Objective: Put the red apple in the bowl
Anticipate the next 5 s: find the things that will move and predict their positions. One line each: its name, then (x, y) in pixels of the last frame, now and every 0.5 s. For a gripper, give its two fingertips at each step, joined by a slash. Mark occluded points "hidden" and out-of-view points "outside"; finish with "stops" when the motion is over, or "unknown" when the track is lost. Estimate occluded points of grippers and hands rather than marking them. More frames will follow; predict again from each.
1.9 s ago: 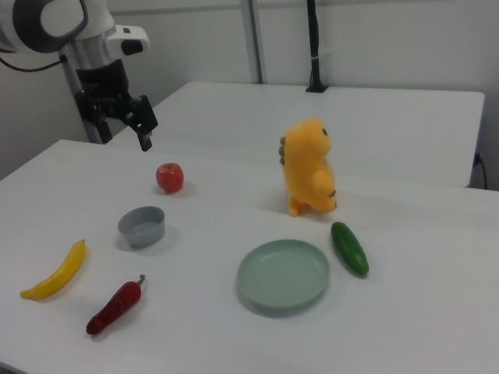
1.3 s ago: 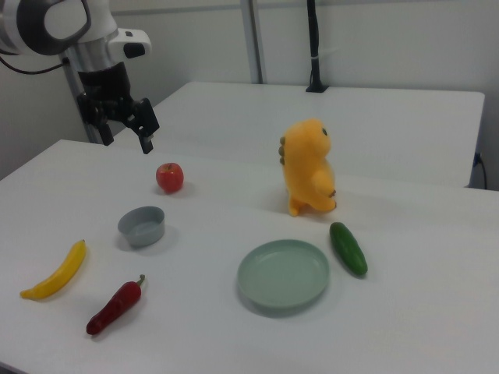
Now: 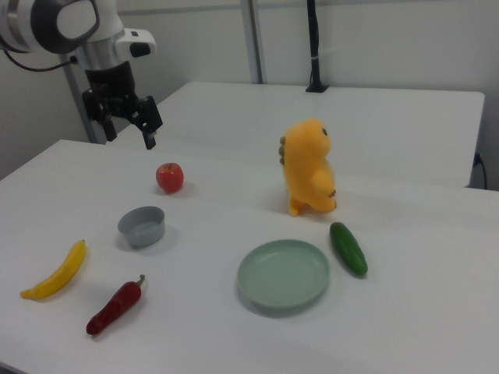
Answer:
gripper: (151, 147)/(116, 140) (161, 126)/(129, 119) (158, 129)/(128, 122) (169, 137)/(142, 129) (172, 149)/(147, 141) (176, 164)/(151, 158) (178, 170)/(152, 165) (176, 171)/(151, 168) (179, 172)/(154, 170) (182, 173)/(157, 172) (182, 174)/(161, 173)

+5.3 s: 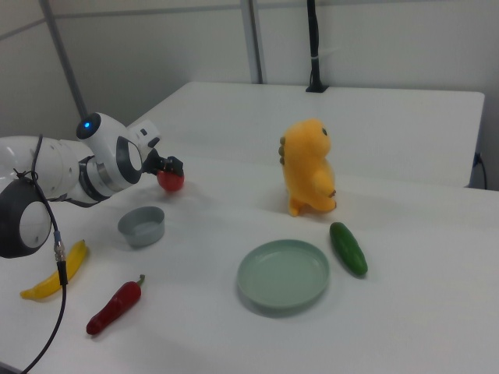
red apple: (171, 178) (166, 158) (160, 139) (154, 133) (144, 158) (134, 182) (128, 201) (131, 205) (133, 209) (135, 213) (136, 216)
gripper: (181, 173)/(161, 174) (184, 150)/(163, 150) (179, 129)/(158, 130) (159, 123)/(137, 122) (136, 142)/(108, 143) (136, 182)/(108, 183) (144, 196)/(117, 197) (150, 199)/(124, 199) (146, 206)/(121, 205) (150, 206)/(123, 206) (158, 196)/(127, 195)

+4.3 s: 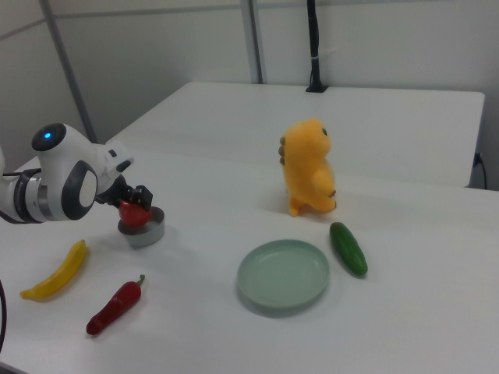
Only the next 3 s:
gripper: (148, 207)/(123, 206) (155, 202)/(124, 201) (156, 189)/(125, 186) (147, 165)/(116, 160) (146, 154)/(114, 146) (151, 155)/(116, 145) (155, 152)/(119, 143)

